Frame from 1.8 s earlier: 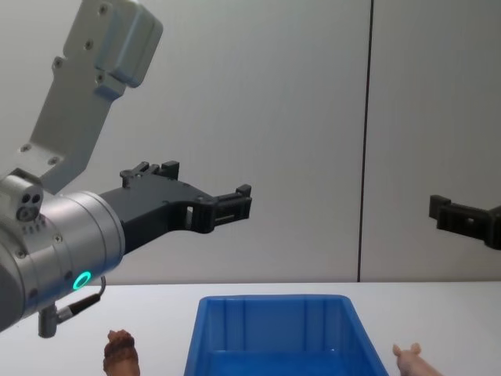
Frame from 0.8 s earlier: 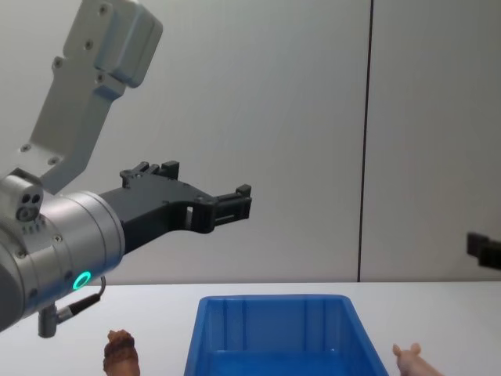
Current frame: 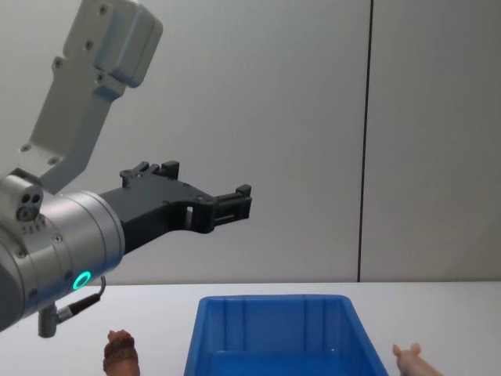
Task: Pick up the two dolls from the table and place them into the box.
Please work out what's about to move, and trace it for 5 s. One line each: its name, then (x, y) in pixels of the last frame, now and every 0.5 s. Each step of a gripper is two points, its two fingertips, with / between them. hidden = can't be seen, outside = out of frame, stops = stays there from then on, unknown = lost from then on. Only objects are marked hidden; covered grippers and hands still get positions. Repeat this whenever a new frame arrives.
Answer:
blue plastic toy: hidden hidden hidden hidden hidden (488, 311) (419, 322) (333, 336) (247, 350) (235, 353) (242, 352)
right gripper: outside outside outside outside outside (499, 312)/(499, 300) (450, 303)/(462, 287) (387, 292)/(413, 272) (325, 280)/(364, 256) (352, 301)/(399, 276) (402, 330)/(455, 305)

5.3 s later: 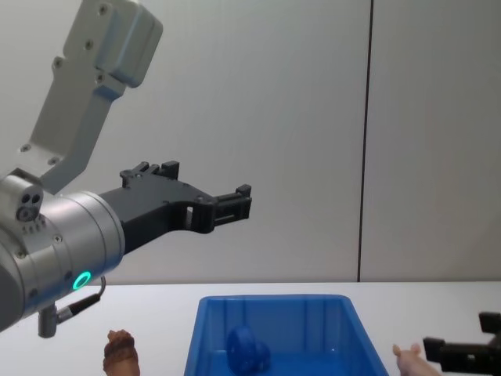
pink toy pig: (420, 370) (420, 370) (420, 370) (420, 370) (420, 353) (419, 288) (365, 251) hidden hidden hidden hidden
left gripper: (171, 168)/(245, 192) (171, 168)/(245, 192) (171, 168)/(245, 192) (171, 168)/(245, 192) (171, 168)/(245, 192) (171, 168)/(245, 192) (171, 168)/(245, 192) (171, 168)/(245, 192) (171, 168)/(245, 192) (171, 168)/(245, 192) (139, 207)/(215, 231)
right gripper: (432, 348)/(488, 322) (433, 374)/(489, 358) (429, 374)/(474, 374) (429, 374)/(454, 374) (422, 374)/(452, 368) (418, 310)/(451, 300) (365, 274)/(397, 263) (369, 274)/(408, 260) (386, 284)/(435, 266) (404, 294)/(462, 273) (417, 295)/(475, 274)

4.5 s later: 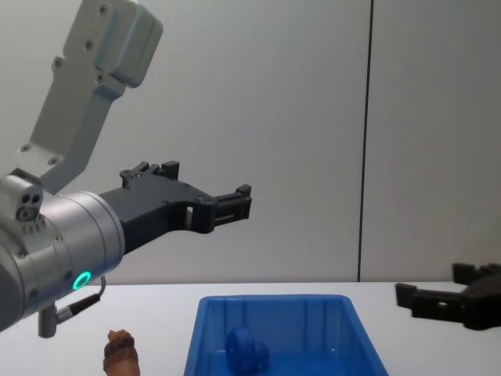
brown toy lion: (121, 362) (121, 362) (121, 362) (121, 362) (121, 362) (121, 362) (124, 362) (142, 359) (156, 343) (164, 287) (195, 215)
left gripper: (171, 168)/(245, 192) (139, 207)/(215, 231) (107, 245)/(185, 270) (75, 284)/(155, 309) (69, 331)/(147, 353) (78, 358)/(153, 374) (93, 369)/(157, 374) (119, 370)/(158, 374) (131, 354)/(161, 363) (140, 296)/(171, 309) (172, 222)/(202, 235)
right gripper: (404, 294)/(462, 273) (417, 295)/(475, 274) (431, 296)/(487, 275) (444, 297)/(499, 276) stops

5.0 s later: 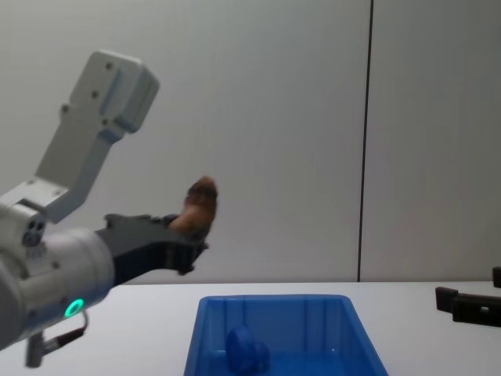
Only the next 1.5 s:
brown toy lion: (195, 215) (251, 257) (314, 374) (315, 374)
left gripper: (172, 222)/(202, 235) (209, 211)/(248, 226) (209, 195)/(274, 215) (197, 171)/(269, 193)

